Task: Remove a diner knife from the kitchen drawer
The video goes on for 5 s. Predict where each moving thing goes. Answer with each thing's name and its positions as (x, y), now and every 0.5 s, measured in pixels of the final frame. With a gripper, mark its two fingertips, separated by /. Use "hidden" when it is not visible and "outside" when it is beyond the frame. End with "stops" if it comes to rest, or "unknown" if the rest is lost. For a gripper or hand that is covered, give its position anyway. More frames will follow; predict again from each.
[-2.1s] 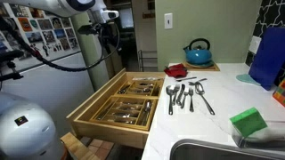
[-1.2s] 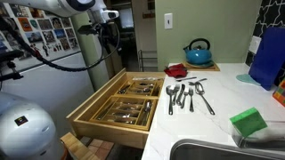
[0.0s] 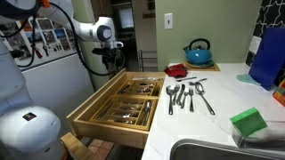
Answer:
gripper: (118, 71)/(108, 69) (120, 77)/(111, 76) (123, 77)/(114, 77) (125, 79)/(116, 79) (128, 85)/(120, 84) (129, 88)/(122, 87) (129, 89)/(123, 89) (129, 90)/(124, 89) (129, 91)/(125, 90) stops

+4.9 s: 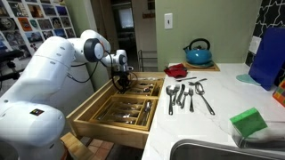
silver dinner knife: (125, 87) (125, 84) (124, 81) (124, 78) (125, 75) (129, 72) (138, 71) (144, 71) (152, 73) (161, 75) (161, 75)
gripper: (126, 90)/(124, 90) (126, 87)/(124, 87) (125, 82)/(124, 82) (122, 84)/(120, 84) (117, 80)/(116, 81) (120, 73)/(119, 73) (127, 70)/(126, 71) (131, 70)/(130, 72) (137, 72)/(137, 73) (149, 74)/(149, 76) (149, 74)/(148, 76)

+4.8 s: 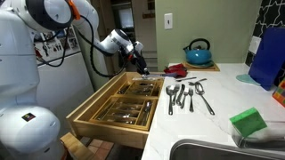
silver dinner knife: (161, 76) (162, 75) (167, 77) (173, 78) (177, 80) (179, 81) (180, 82) stops
gripper: (149, 74)/(148, 76) (150, 74)/(149, 76) (156, 76)/(155, 78) (162, 78)/(161, 80) (166, 79)/(166, 81) (169, 81)/(169, 83) (171, 82)/(170, 84) (172, 81)/(170, 84) (170, 74)/(167, 81) (156, 63)/(152, 71) (140, 51)/(133, 59)

